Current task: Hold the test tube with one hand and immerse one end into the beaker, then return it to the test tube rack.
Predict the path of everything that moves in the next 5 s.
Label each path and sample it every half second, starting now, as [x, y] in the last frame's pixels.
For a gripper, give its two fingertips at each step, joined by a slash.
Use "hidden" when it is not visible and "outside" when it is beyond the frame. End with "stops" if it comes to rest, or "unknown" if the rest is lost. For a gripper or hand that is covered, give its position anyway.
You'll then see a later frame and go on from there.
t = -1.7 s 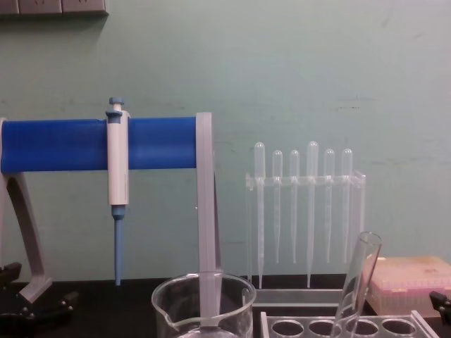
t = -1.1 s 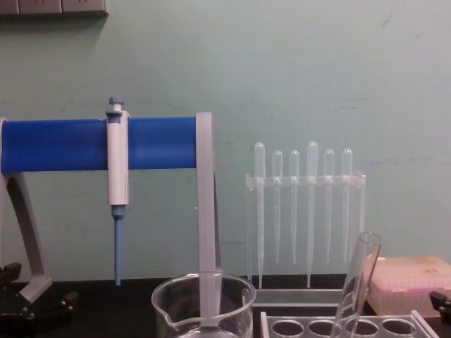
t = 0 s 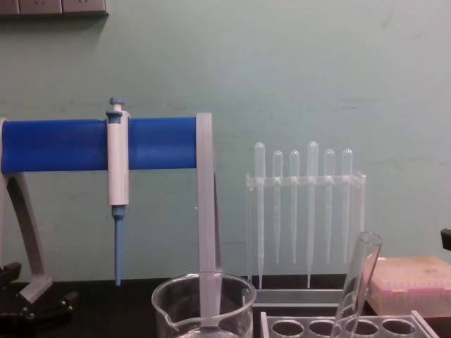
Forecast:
glass test tube: [344, 329] [344, 329] [344, 329] [344, 329] [344, 329] [344, 329] [344, 329] [344, 326] [344, 312] [344, 297] [347, 235]
robot's right gripper: [449, 240]/outside [449, 285]/outside outside [389, 323]/[404, 270] [347, 304]/[366, 259] [327, 301]/[348, 258] [329, 297]/[348, 259] [335, 285]/[344, 267] [339, 281]/[345, 270] [338, 244]/[342, 235] [341, 173]/[343, 166]

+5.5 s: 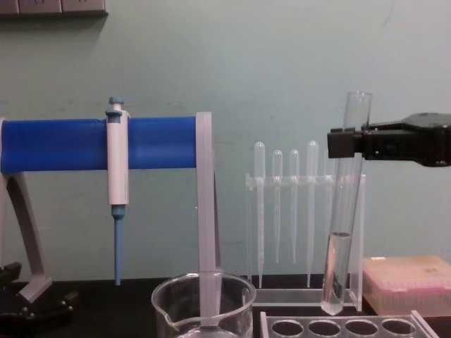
glass test tube: [345, 204] [340, 192] stops
robot's right gripper: [334, 149]/[336, 144] [327, 134]/[329, 130] stops

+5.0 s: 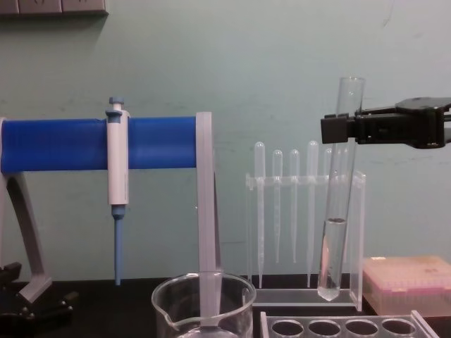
glass test tube: [340, 189] [340, 189] [340, 189] [340, 189] [340, 189] [340, 189] [340, 189] [309, 166] [254, 163] [222, 197] [211, 243]
robot's right gripper: [328, 134]/[330, 130] [328, 134]/[330, 130] [328, 134]/[331, 130] [328, 134]/[330, 130] [328, 134]/[330, 130] [328, 134]/[330, 130] [328, 134]/[330, 130] [308, 111]/[311, 108] [235, 98]/[239, 95] [209, 141]/[213, 138] [195, 187]/[199, 181]

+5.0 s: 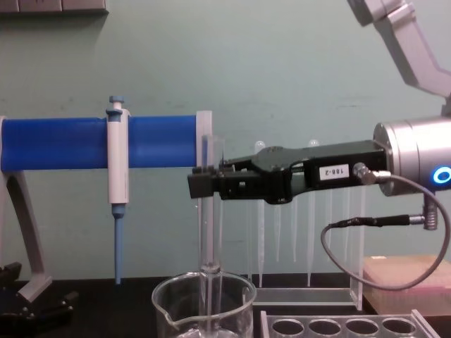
glass test tube: [211, 243] [213, 273] [218, 287] [211, 294] [210, 297] stops
robot's right gripper: [195, 187]/[199, 181] [197, 221]/[200, 213] [201, 235]/[205, 227] [194, 242]/[198, 233] [194, 247]/[198, 238] stops

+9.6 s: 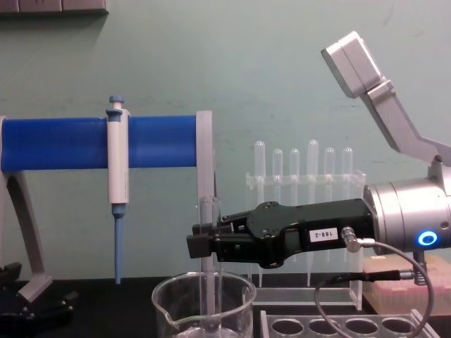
glass test tube: [211, 298] [211, 298] [249, 255] [288, 212] [326, 169] [339, 210] [346, 246] [342, 271] [340, 294] [339, 304] [338, 314]
robot's right gripper: [194, 247]/[198, 238] [194, 247]/[198, 238] [198, 162]/[201, 155] [217, 95]/[220, 90] [315, 115]/[315, 109] [336, 170]/[336, 161] [335, 194]/[336, 186] [328, 221]/[330, 212] [325, 243]/[328, 234] [323, 258]/[326, 249] [322, 260]/[325, 249]

